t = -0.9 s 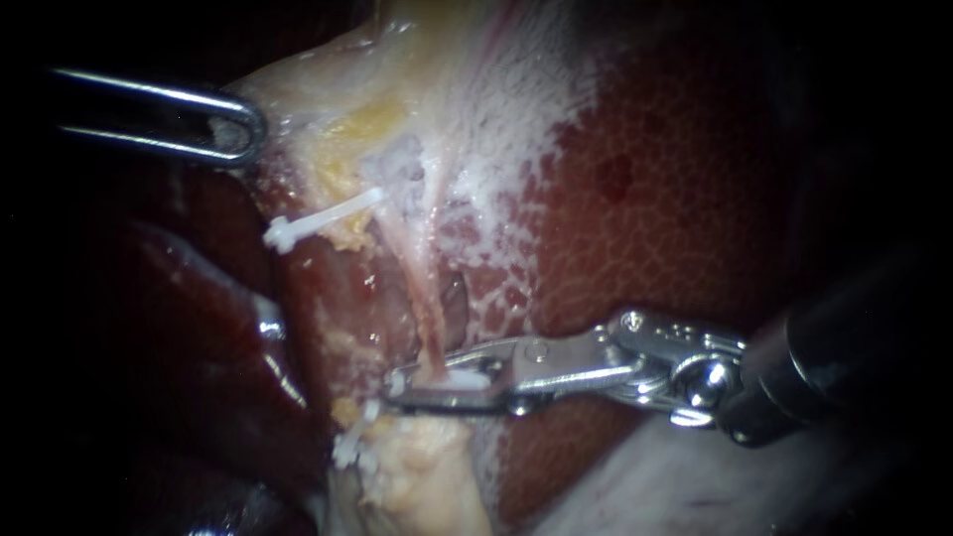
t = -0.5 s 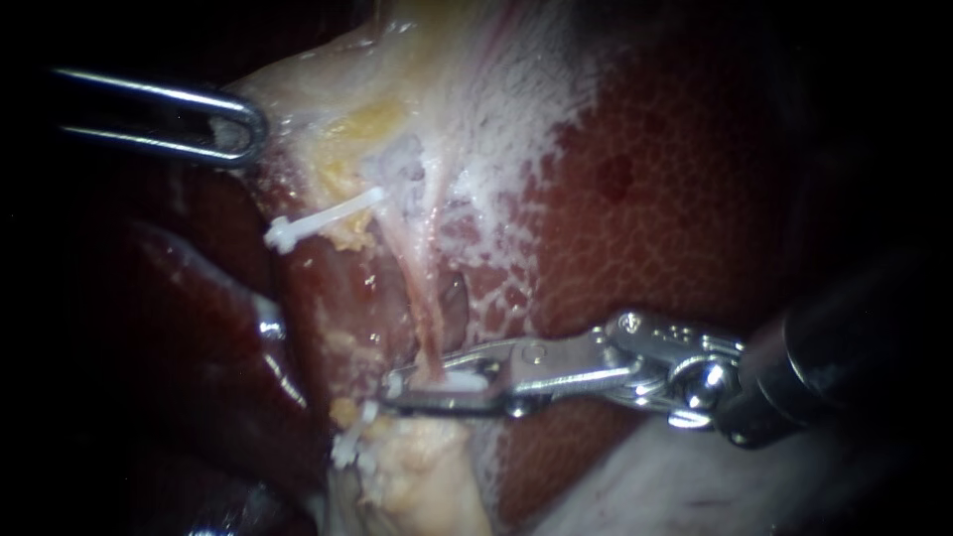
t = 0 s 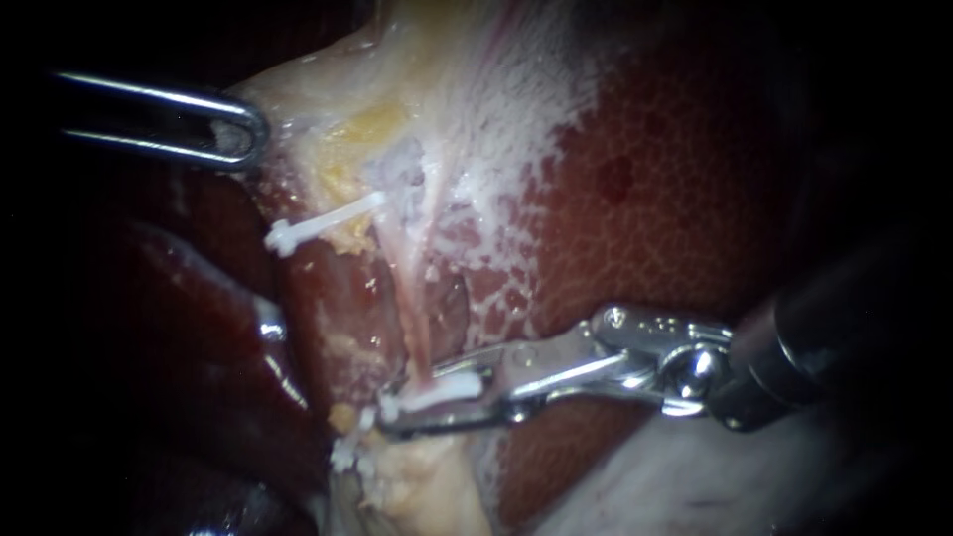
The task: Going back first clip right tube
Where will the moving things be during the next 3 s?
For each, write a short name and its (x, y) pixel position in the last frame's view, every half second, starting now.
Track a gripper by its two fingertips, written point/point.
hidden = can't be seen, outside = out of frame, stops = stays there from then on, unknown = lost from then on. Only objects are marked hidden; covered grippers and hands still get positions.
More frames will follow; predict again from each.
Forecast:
white surgical clip: (433, 393) (432, 386) (432, 387) (436, 389) (438, 389) (452, 391) (463, 393)
pale gallbladder with duct: (399, 122) (399, 122) (399, 122) (404, 128) (405, 131) (417, 143) (427, 152)
left gripper: (267, 134)/(259, 149) (267, 134)/(259, 149) (265, 134)/(258, 149) (271, 143)/(264, 158) (274, 147)/(267, 162) (301, 173)/(293, 187) (323, 194)/(314, 207)
right gripper: (386, 390)/(383, 427) (386, 357)/(401, 453) (414, 345)/(426, 447) (479, 337)/(493, 438) (549, 274)/(566, 384) (559, 273)/(577, 384) (567, 272)/(587, 384)

